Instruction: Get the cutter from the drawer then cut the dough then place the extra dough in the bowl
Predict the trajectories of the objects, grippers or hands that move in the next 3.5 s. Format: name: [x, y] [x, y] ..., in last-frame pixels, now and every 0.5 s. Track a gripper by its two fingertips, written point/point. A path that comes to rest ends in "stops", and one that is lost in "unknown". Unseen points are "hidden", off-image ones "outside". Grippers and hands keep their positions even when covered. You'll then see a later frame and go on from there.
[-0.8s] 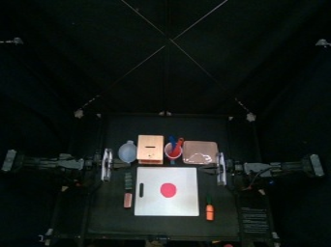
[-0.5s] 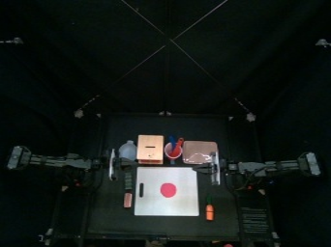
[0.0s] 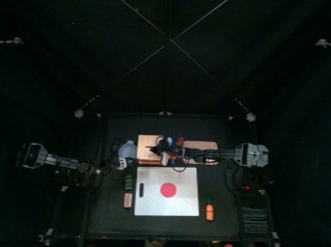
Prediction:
left gripper: [138, 159]/[138, 162] [147, 164]/[145, 166] [149, 164]/[147, 166] [152, 164]/[149, 166] [154, 163]/[152, 166] [153, 163]/[151, 165] [151, 164]/[150, 165] [151, 167]/[149, 168]

